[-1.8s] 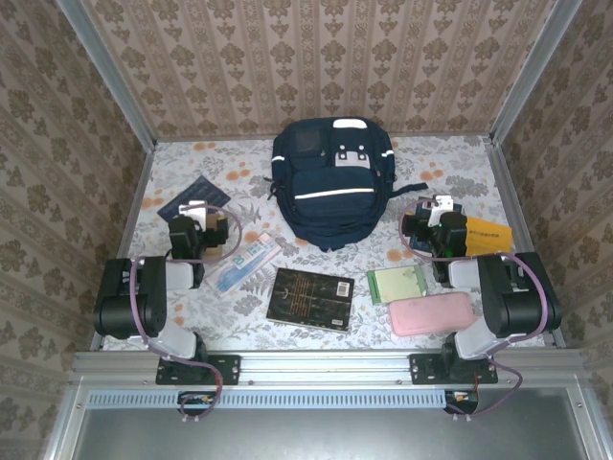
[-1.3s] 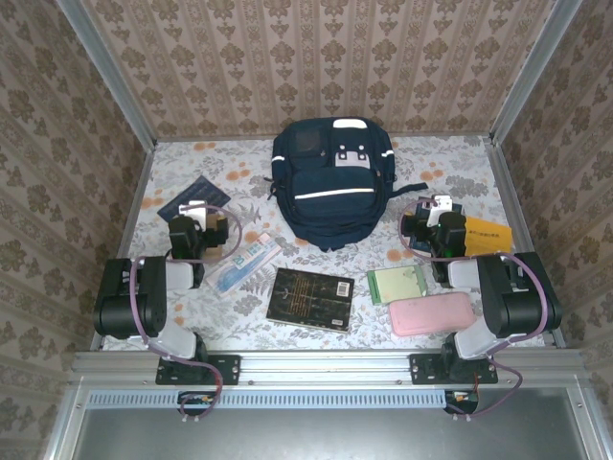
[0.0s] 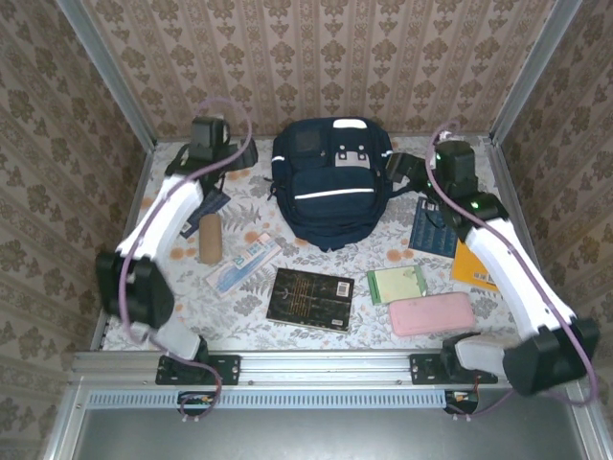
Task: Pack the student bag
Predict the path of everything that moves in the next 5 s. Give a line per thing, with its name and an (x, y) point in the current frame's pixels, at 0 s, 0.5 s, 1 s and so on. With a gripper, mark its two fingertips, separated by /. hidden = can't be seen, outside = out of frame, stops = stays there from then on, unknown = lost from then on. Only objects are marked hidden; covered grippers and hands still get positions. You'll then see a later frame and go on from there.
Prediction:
navy blue backpack: (332, 181) (332, 181) (329, 182) (324, 183) stops
robot's left gripper: (214, 156)/(249, 149) (262, 154)/(284, 149) (274, 167)/(293, 165) (261, 194)/(279, 191) (260, 198)/(282, 189) (209, 209)/(230, 190) (208, 223)/(229, 202) (208, 222)/(228, 201) (206, 224)/(227, 203) (211, 227)/(231, 206) (239, 222)/(255, 203)
robot's right gripper: (395, 161)/(430, 172) (370, 200)/(394, 214) (370, 202)/(396, 215) (366, 180)/(392, 188) (351, 169)/(376, 173) (301, 231)/(313, 233) (293, 230)/(304, 233) (285, 236)/(298, 239) (294, 239)/(301, 241) (297, 239)/(298, 239) (292, 232)/(292, 233)

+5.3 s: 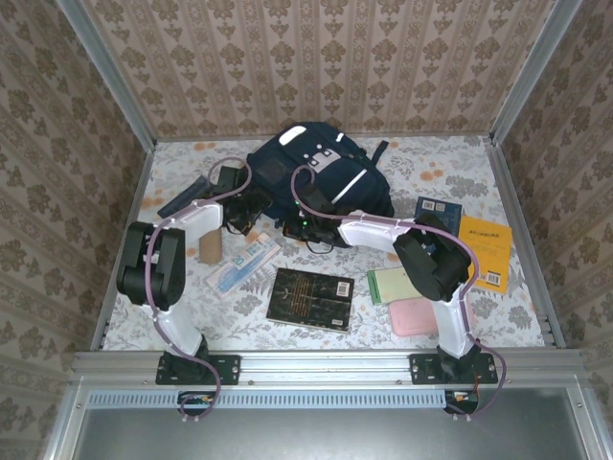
navy blue backpack: (320, 183) (320, 183) (320, 182) (318, 182) (319, 185) (327, 190) (333, 193) stops
robot's left gripper: (253, 223)/(268, 204) (262, 215)/(270, 202) (266, 204)/(266, 204) (261, 203)/(261, 203) (261, 204)/(261, 204) (268, 195)/(268, 195) (254, 183)/(269, 171) (264, 225)/(277, 209) (289, 236)/(301, 218) (293, 248)/(305, 230) (292, 250)/(304, 232)
robot's right gripper: (286, 230)/(286, 230) (286, 232)/(286, 232) (292, 237)/(292, 237) (311, 246)/(311, 246) (341, 250)/(341, 250) (363, 249)/(363, 249) (346, 258)/(347, 258) (337, 256)/(338, 256) (327, 247)/(328, 248) stops

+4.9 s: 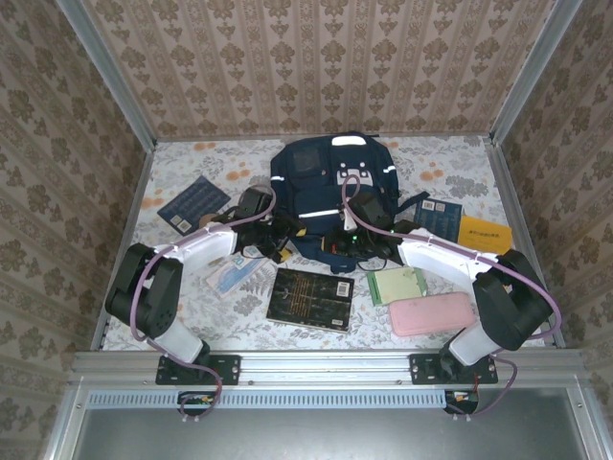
navy blue backpack: (335, 196) (337, 194) (337, 193) (336, 193) (334, 193) (331, 192) (328, 195) (324, 196) (324, 196) (325, 190) (323, 183)
robot's left gripper: (291, 251)/(303, 234) (296, 239)/(305, 226) (296, 232)/(297, 230) (291, 228)/(292, 227) (286, 225)/(287, 224) (283, 220)/(284, 219) (259, 209)/(270, 193) (277, 234)/(290, 215) (294, 246)/(305, 230) (299, 226)/(300, 226) (282, 212)/(282, 212)
robot's right gripper: (324, 245)/(325, 246) (321, 244)/(322, 244) (319, 247)/(320, 247) (326, 250)/(327, 250) (348, 254)/(348, 254) (367, 246)/(367, 246) (347, 245)/(348, 245) (320, 246)/(321, 246) (319, 245)/(319, 245) (323, 243)/(324, 243) (333, 232)/(334, 232)

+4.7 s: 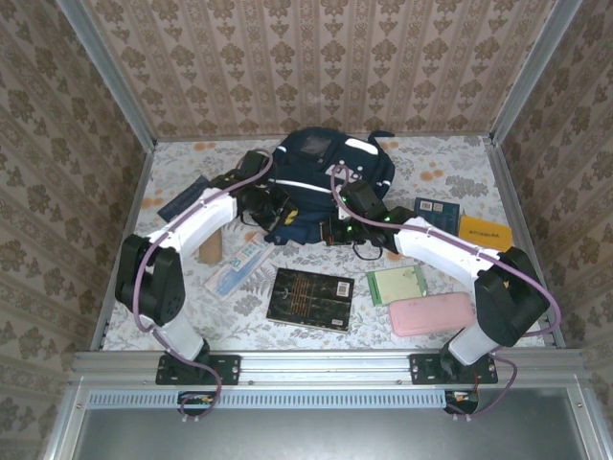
clear blue stationery packet: (240, 266) (240, 266) (240, 266) (240, 266) (240, 266) (240, 266) (242, 266) (260, 263) stops
robot's left gripper: (293, 216)/(293, 216) (278, 209)/(278, 209) (274, 210)/(275, 209) (293, 218)/(293, 217) (320, 220)/(336, 209) (271, 218)/(291, 214) (275, 229)/(293, 221) (286, 223)/(303, 215) (258, 269)/(278, 264) (267, 293)/(285, 288) (271, 294)/(288, 290)
robot's right gripper: (325, 233)/(325, 233) (345, 229)/(345, 229) (365, 218)/(365, 218) (373, 206)/(386, 211) (380, 188)/(397, 195) (383, 198)/(401, 209) (367, 216)/(389, 231) (366, 204)/(390, 216) (342, 272)/(367, 275) (333, 299)/(356, 305) (332, 299)/(349, 304)

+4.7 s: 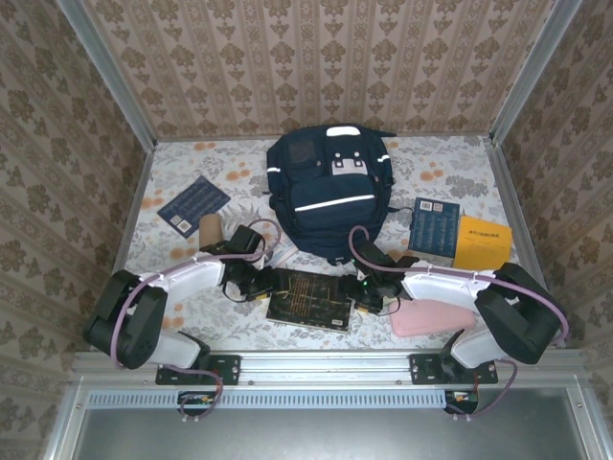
black paperback book: (310, 300) (308, 298) (306, 290) (311, 276) (321, 273) (325, 277) (327, 283) (330, 278) (331, 272) (331, 267) (329, 265)
robot's left gripper: (270, 295)/(287, 289) (271, 294)/(288, 290) (268, 294)/(286, 290) (261, 253)/(281, 253) (283, 222)/(300, 240) (298, 223)/(308, 245) (301, 236)/(308, 260) (297, 233)/(304, 258) (320, 255)/(322, 276) (314, 260)/(315, 265) (308, 263)/(309, 268)
robot's right gripper: (332, 300)/(353, 307) (332, 294)/(347, 299) (338, 286)/(338, 286) (342, 264)/(343, 264) (348, 260)/(348, 259) (349, 270)/(349, 270) (354, 271)/(354, 270) (356, 267)/(356, 266) (355, 259)/(355, 259) (355, 264)/(367, 237) (345, 268)/(355, 234)

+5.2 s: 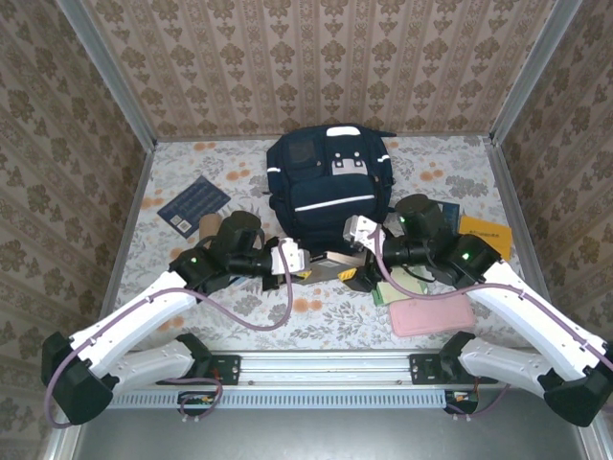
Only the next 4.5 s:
black paperback book: (326, 267) (324, 275) (367, 224) (411, 222) (419, 227) (418, 229) (417, 230) (417, 228) (417, 221) (417, 214)
robot's left gripper: (309, 265)/(309, 270) (310, 267)/(310, 273) (306, 223)/(314, 246) (314, 185)/(330, 199) (329, 189)/(342, 196) (334, 198)/(347, 206) (338, 205)/(346, 209) (339, 206)/(340, 207) (343, 177)/(343, 177) (342, 138)/(342, 138)
robot's right gripper: (339, 274)/(346, 242) (333, 270)/(335, 255) (366, 229)/(370, 226) (425, 218)/(429, 220) (435, 226)/(439, 228) (432, 230)/(436, 232) (430, 231)/(434, 233) (430, 230)/(433, 233) (438, 231)/(442, 234) (437, 220)/(440, 223)

